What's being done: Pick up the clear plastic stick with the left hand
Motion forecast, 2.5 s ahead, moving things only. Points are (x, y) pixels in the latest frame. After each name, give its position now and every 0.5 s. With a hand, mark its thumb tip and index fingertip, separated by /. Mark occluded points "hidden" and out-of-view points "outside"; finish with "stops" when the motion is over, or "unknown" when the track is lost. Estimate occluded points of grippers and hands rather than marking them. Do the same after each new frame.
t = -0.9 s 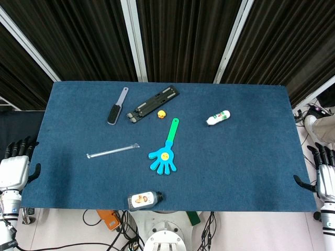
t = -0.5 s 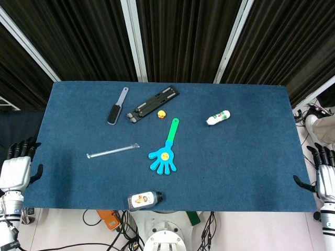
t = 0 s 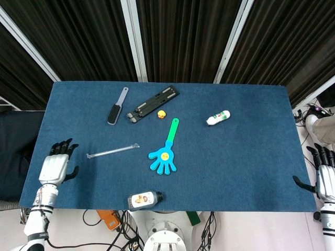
clear plastic stick: (113, 151) (113, 151) (113, 151) (113, 151) (111, 150) (108, 139)
left robot hand: (77, 167)/(77, 145) (101, 162)/(103, 145) (111, 159)/(111, 146) (111, 157)/(112, 147) (110, 153)/(111, 146) (106, 142)/(107, 136)

